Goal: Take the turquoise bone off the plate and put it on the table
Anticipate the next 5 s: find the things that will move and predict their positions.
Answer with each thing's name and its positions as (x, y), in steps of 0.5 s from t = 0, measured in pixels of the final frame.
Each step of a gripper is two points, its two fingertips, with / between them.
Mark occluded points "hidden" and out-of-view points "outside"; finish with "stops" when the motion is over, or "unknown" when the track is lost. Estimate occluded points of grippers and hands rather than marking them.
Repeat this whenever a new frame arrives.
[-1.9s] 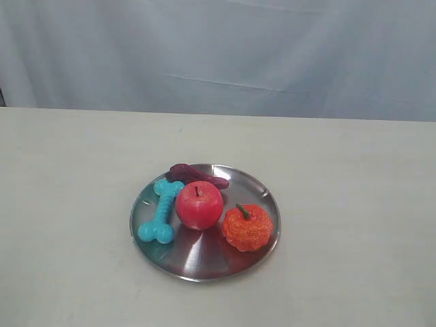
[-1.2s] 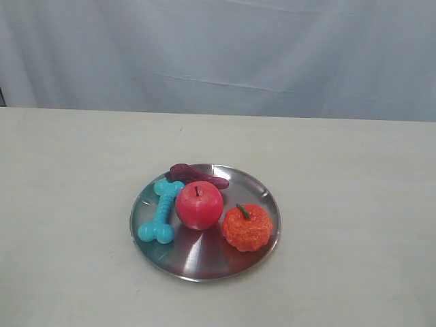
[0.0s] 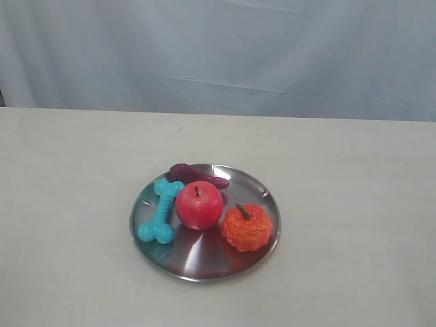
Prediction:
turquoise toy bone: (161, 211) (161, 211) (161, 211) (161, 211) (161, 211) (161, 211) (161, 211) (161, 211) (162, 211) (164, 212) (165, 175)
robot's right gripper: outside (306, 149)/(306, 149) (165, 176)/(165, 176) (125, 196)/(125, 196) (148, 199)/(148, 199) (136, 206)/(169, 198) (132, 213)/(164, 205) (144, 213)/(174, 207) (143, 218)/(172, 212) (150, 218)/(169, 215) (146, 183)/(166, 181)

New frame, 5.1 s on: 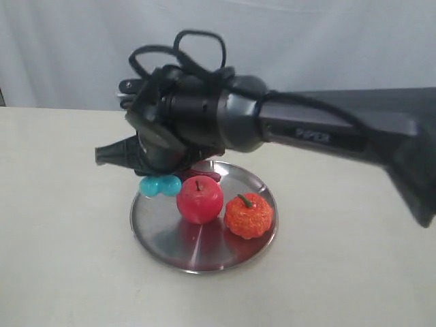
turquoise toy bone: (165, 166) (270, 105) (291, 162) (312, 219) stops
robot's right gripper: (150, 167)/(171, 165) (256, 106)/(279, 103) (322, 188)/(342, 188) (306, 218)/(324, 219) (301, 225)/(318, 225) (307, 160)/(343, 163) (393, 112)/outside outside outside outside outside

